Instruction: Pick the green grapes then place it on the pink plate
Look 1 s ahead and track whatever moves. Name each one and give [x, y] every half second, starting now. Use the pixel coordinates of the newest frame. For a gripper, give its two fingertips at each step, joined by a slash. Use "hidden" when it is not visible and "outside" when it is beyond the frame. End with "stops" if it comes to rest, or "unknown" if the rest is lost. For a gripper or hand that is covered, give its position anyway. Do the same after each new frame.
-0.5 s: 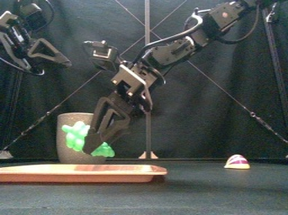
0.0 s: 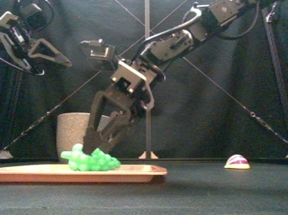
right gripper: [86, 153]/[97, 155] [91, 66]/[99, 79] [150, 44]/[145, 62]

